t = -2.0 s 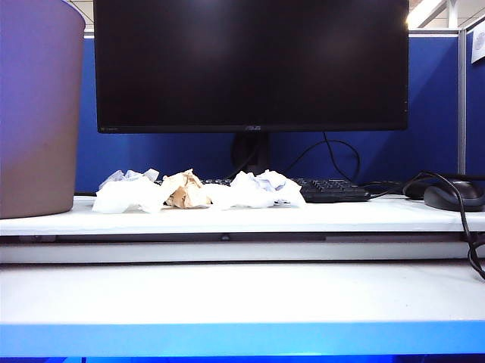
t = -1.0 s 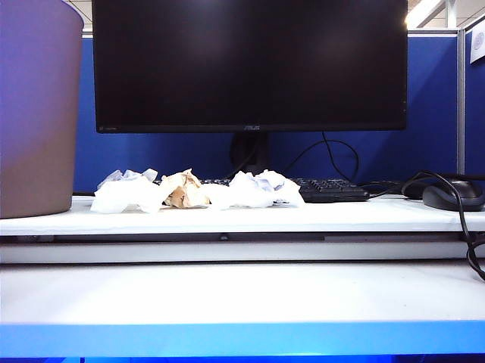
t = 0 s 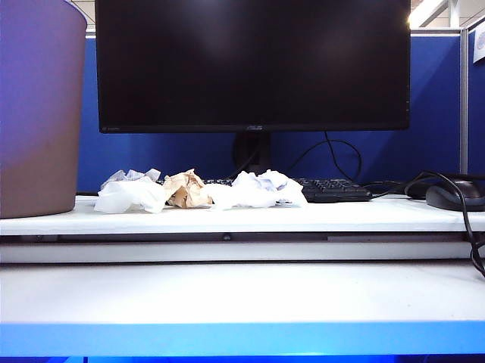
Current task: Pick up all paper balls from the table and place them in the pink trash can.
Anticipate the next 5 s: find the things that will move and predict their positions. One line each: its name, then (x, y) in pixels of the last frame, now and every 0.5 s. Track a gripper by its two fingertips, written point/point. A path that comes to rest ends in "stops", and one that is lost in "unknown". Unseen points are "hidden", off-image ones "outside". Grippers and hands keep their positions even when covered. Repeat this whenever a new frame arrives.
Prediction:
white crumpled tissue ball: (130, 195) (130, 195) (130, 195) (134, 196) (149, 196) (162, 139) (141, 26) hidden hidden hidden hidden
robot's left gripper: outside (205, 89)/(208, 90) (127, 154)/(160, 177) (137, 194)/(169, 211) (150, 210)/(153, 212) (164, 140)/(167, 141) (134, 26)/(137, 27) outside outside outside (205, 67)/(239, 55)

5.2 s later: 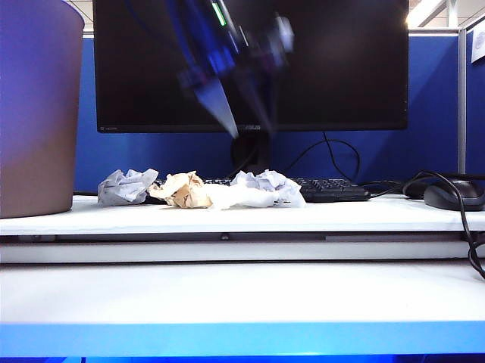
white crumpled paper ball: (268, 189) (271, 189) (276, 189) (276, 170) (180, 11) hidden hidden hidden hidden hidden hidden
elongated white tissue wad: (239, 197) (240, 197) (242, 197) (245, 197) (245, 197) (245, 197) (245, 197) (245, 197) (245, 197) (252, 196) (258, 196)
robot's left gripper: (242, 132)/(280, 129) (258, 171)/(296, 177) (265, 180)/(288, 185) (275, 169)/(278, 170) outside outside outside (151, 3)/(185, 1) (208, 154)/(239, 157) (222, 190)/(253, 196) (235, 182)/(266, 188)

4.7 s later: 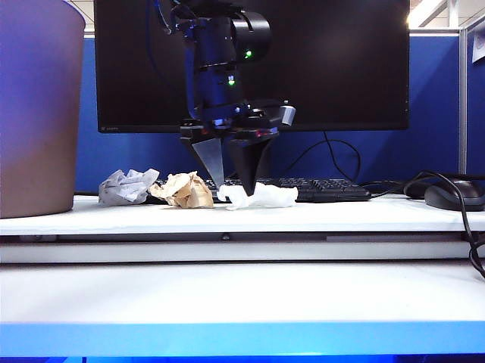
elongated white tissue wad: (258, 196) (258, 196) (257, 195) (247, 150) (207, 41) hidden hidden hidden hidden hidden hidden
robot's left gripper: (228, 186)/(259, 192) (244, 174)/(275, 180) (247, 193)/(272, 198) (251, 180)/(253, 180) outside outside outside outside outside outside (179, 50)/(217, 31)

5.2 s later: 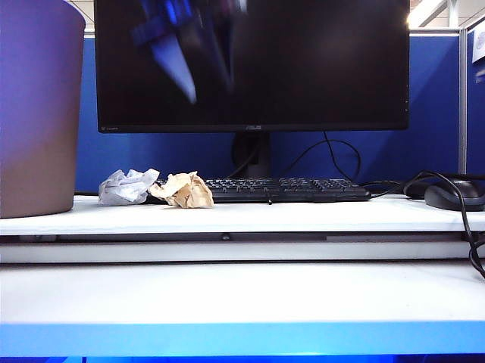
tan crumpled paper ball: (183, 191) (183, 191) (183, 191) (189, 192) (196, 162) (145, 11) hidden hidden hidden hidden hidden
robot's left gripper: (198, 103)/(236, 93) (176, 161)/(220, 169) (176, 175)/(219, 186) (195, 188)/(197, 189) (200, 146)/(203, 146) outside outside outside outside (155, 79)/(188, 69) (134, 135)/(169, 146)

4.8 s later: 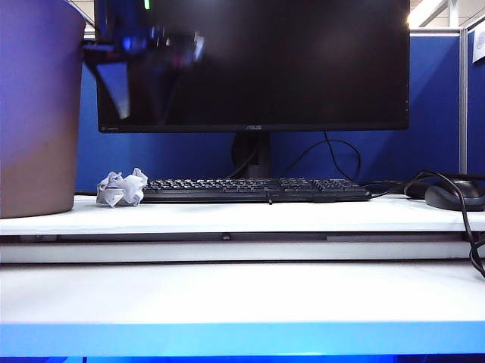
greyish-white crumpled paper ball: (122, 189) (122, 189) (122, 189) (122, 189) (109, 190) (133, 187) (211, 156) hidden hidden hidden hidden
robot's left gripper: (129, 119)/(165, 128) (135, 141)/(169, 157) (135, 154)/(168, 170) (128, 174)/(160, 194) (117, 174)/(142, 195) (141, 191)/(144, 193) (230, 151)/(233, 151) outside outside outside outside

